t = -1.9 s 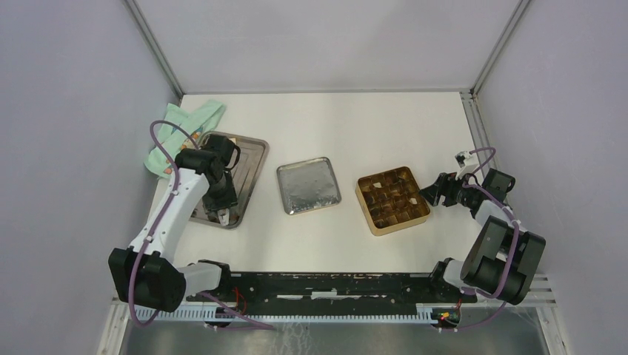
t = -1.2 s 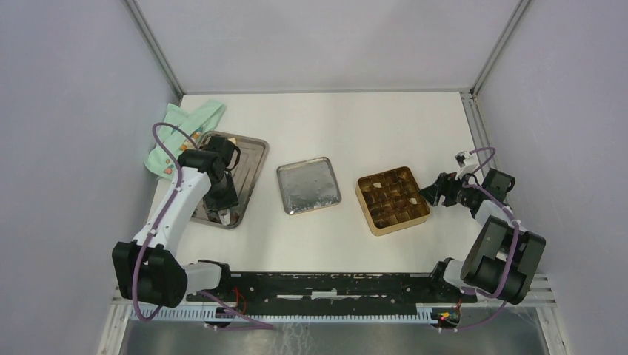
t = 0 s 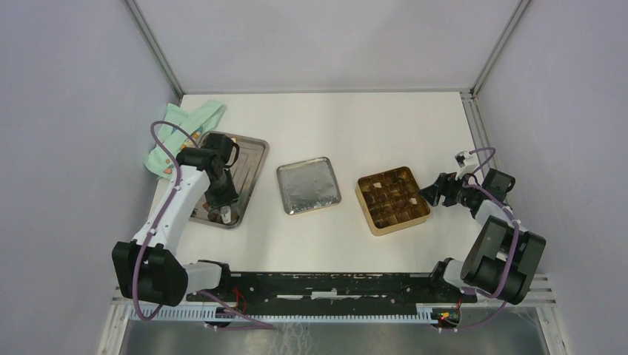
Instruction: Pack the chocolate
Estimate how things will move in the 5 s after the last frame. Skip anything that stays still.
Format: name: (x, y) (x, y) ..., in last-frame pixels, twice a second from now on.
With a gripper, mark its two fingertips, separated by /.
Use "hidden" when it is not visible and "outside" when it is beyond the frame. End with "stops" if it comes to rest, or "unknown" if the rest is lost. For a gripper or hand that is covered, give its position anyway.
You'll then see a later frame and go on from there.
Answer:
metal tongs with white handle: (220, 191) (220, 191) (219, 192) (219, 197) (219, 198) (218, 196) (218, 193) (225, 189) (262, 188) (309, 195) (337, 199)
robot's left gripper: (222, 212)/(232, 209) (222, 213)/(231, 211) (219, 216)/(231, 212) (218, 222)/(229, 218) (220, 221)/(229, 219) (220, 219)/(229, 216) (220, 214)/(229, 211) (227, 206)/(236, 202) (267, 195)/(274, 193) (323, 202)/(330, 203) (336, 207)/(343, 209)
robot's right gripper: (419, 191)/(433, 187) (419, 191)/(433, 187) (419, 191)/(433, 187) (419, 191)/(433, 188) (419, 192)/(433, 188) (419, 192)/(433, 188) (419, 192)/(433, 188) (419, 192)/(433, 188) (418, 191)/(431, 187) (419, 190)/(433, 186) (412, 180)/(426, 172)

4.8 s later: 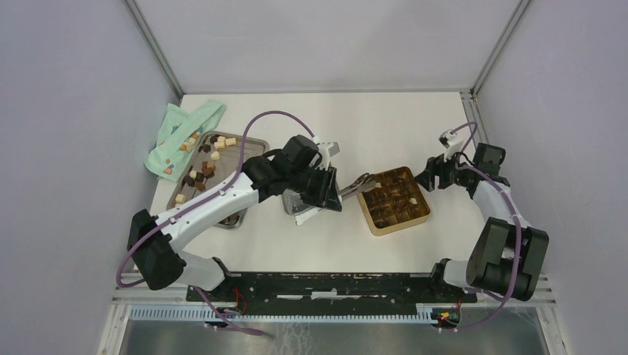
metal tongs with white handle: (337, 199) (338, 199) (339, 197) (342, 196) (349, 201) (359, 211) (362, 217) (364, 220) (364, 219) (351, 212) (303, 206)
gold compartment chocolate box: (392, 200) (392, 200) (397, 200) (402, 190) (399, 188) (394, 197) stops
robot's left gripper: (334, 207)/(341, 208) (337, 207)/(344, 209) (337, 207)/(343, 208) (340, 202)/(346, 204) (345, 208)/(351, 211) (356, 219)/(363, 222) (357, 222)/(363, 227) (360, 226)/(366, 230) (360, 224)/(367, 230) (347, 208)/(354, 213) (253, 185)/(263, 184)
robot's right gripper: (415, 178)/(429, 170) (411, 186)/(420, 181) (415, 181)/(416, 181) (419, 163)/(420, 163) (416, 158)/(417, 158) (411, 174)/(412, 174) (405, 175)/(415, 172) (411, 177)/(423, 173) (416, 178)/(428, 175) (417, 179)/(429, 175) (420, 182)/(432, 178)

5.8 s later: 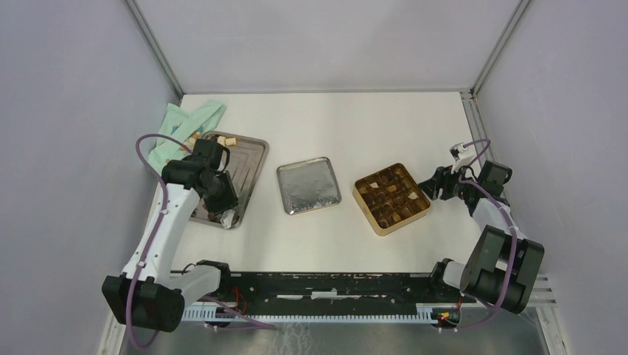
metal tongs with white handle: (222, 195) (220, 205) (222, 210) (225, 210) (226, 209) (226, 207) (228, 201) (255, 190) (311, 184) (336, 185) (338, 187)
robot's left gripper: (231, 214)/(239, 210) (226, 228)/(235, 224) (227, 235)/(237, 231) (230, 235)/(241, 231) (230, 234)/(239, 231) (231, 234)/(240, 231) (231, 226)/(240, 223) (252, 203)/(261, 201) (318, 193)/(327, 193) (335, 192)/(342, 193) (336, 195)/(344, 196)
robot's right gripper: (419, 184)/(430, 180) (418, 185)/(430, 181) (418, 185)/(429, 181) (418, 185)/(429, 181) (418, 186)/(429, 181) (418, 186)/(429, 182) (418, 186)/(428, 182) (417, 186)/(428, 182) (412, 174)/(423, 167) (406, 182)/(414, 177) (408, 179)/(408, 179)

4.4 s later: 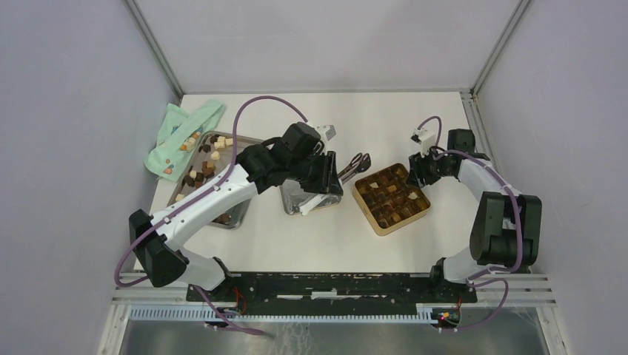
metal tongs with white handle: (336, 184) (337, 187) (341, 186) (349, 192) (358, 205) (369, 220) (373, 222) (375, 221) (377, 219) (367, 203) (334, 187)
gold compartment chocolate box: (392, 199) (395, 204) (398, 184) (398, 175) (390, 198) (388, 205) stops
robot's left gripper: (334, 192)/(342, 193) (336, 195)/(344, 196) (340, 195)/(348, 197) (347, 199)/(354, 201) (356, 212)/(363, 215) (364, 232)/(370, 236) (369, 226)/(377, 230) (370, 224)/(378, 229) (370, 223)/(379, 229) (367, 208)/(375, 213) (328, 190)/(337, 194)
robot's right gripper: (406, 181)/(415, 175) (408, 179)/(408, 179) (414, 159)/(414, 159) (416, 144)/(416, 144) (404, 179)/(404, 179) (410, 174)/(423, 168) (417, 184)/(430, 180) stops

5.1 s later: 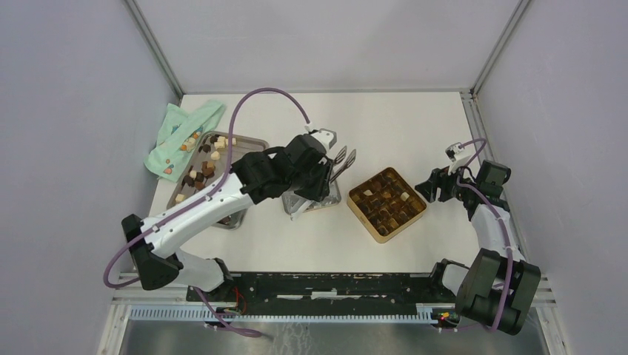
metal tongs with white handle: (323, 183) (294, 185) (276, 188) (269, 189) (262, 190) (249, 194) (226, 181) (209, 177) (205, 181) (204, 185) (205, 187)
robot's left gripper: (318, 188)/(328, 192) (286, 187)/(296, 190) (268, 193)/(279, 194) (262, 196)/(274, 197) (258, 197)/(270, 198) (245, 207)/(257, 207) (219, 201)/(232, 197) (204, 194)/(215, 188) (203, 201)/(214, 195) stops

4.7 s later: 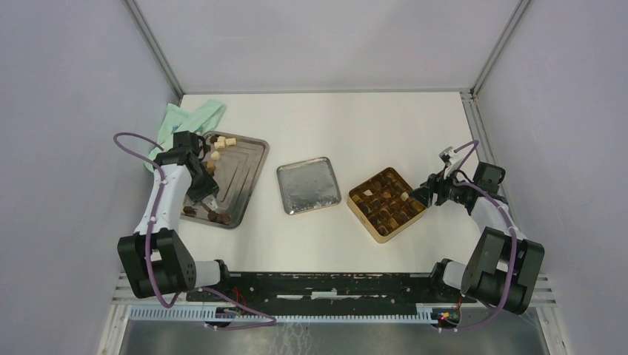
metal tongs with white handle: (204, 186) (205, 187) (205, 187) (213, 184) (249, 185) (304, 178) (369, 207) (382, 214) (385, 211) (386, 210) (378, 206)
brown chocolate piece: hidden hidden hidden hidden (262, 161) (335, 148) (409, 192) (417, 204) stops
robot's left gripper: (203, 203)/(213, 197) (206, 203)/(214, 197) (206, 203)/(214, 197) (218, 201)/(225, 196) (250, 189)/(258, 186) (308, 186)/(314, 187) (366, 214)/(372, 217) (376, 219)/(382, 224) (378, 216)/(385, 221) (378, 214)/(385, 220) (371, 208)/(378, 214)
robot's right gripper: (409, 192)/(420, 185) (409, 193)/(420, 185) (409, 193)/(420, 185) (409, 193)/(420, 185) (410, 193)/(420, 185) (424, 182)/(436, 177) (441, 185)/(454, 186) (441, 186)/(454, 187) (440, 186)/(453, 187) (440, 186)/(453, 187) (436, 186)/(449, 184)

